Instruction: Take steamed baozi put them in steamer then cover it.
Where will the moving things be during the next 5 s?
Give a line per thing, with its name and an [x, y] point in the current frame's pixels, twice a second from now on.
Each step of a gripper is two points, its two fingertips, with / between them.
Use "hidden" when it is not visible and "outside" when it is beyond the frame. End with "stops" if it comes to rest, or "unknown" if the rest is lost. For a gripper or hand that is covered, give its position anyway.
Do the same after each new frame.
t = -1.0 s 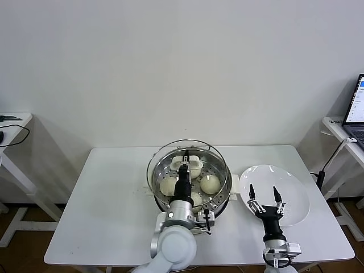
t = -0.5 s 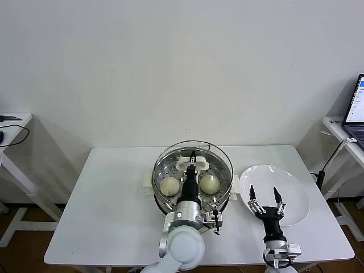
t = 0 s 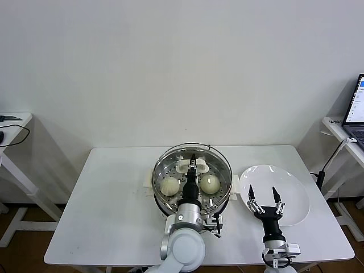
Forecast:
robot's left gripper: [194, 155]/[194, 157] [193, 157]/[193, 159] [194, 158]/[194, 160] [194, 159]/[194, 161] [195, 156]/[194, 164] [190, 158]/[190, 174] [160, 152]/[168, 167] [99, 161]/[125, 171] [86, 182]/[114, 185] [85, 189]/[113, 191] [86, 192]/[114, 194]
robot's right gripper: [275, 189]/[253, 186] [274, 189]/[252, 187] [272, 189]/[250, 187] [271, 189]/[249, 188] [270, 190]/[248, 188] [269, 189]/[247, 188] [270, 189]/[249, 188] [277, 184]/[254, 183] [282, 181]/[258, 180] stops

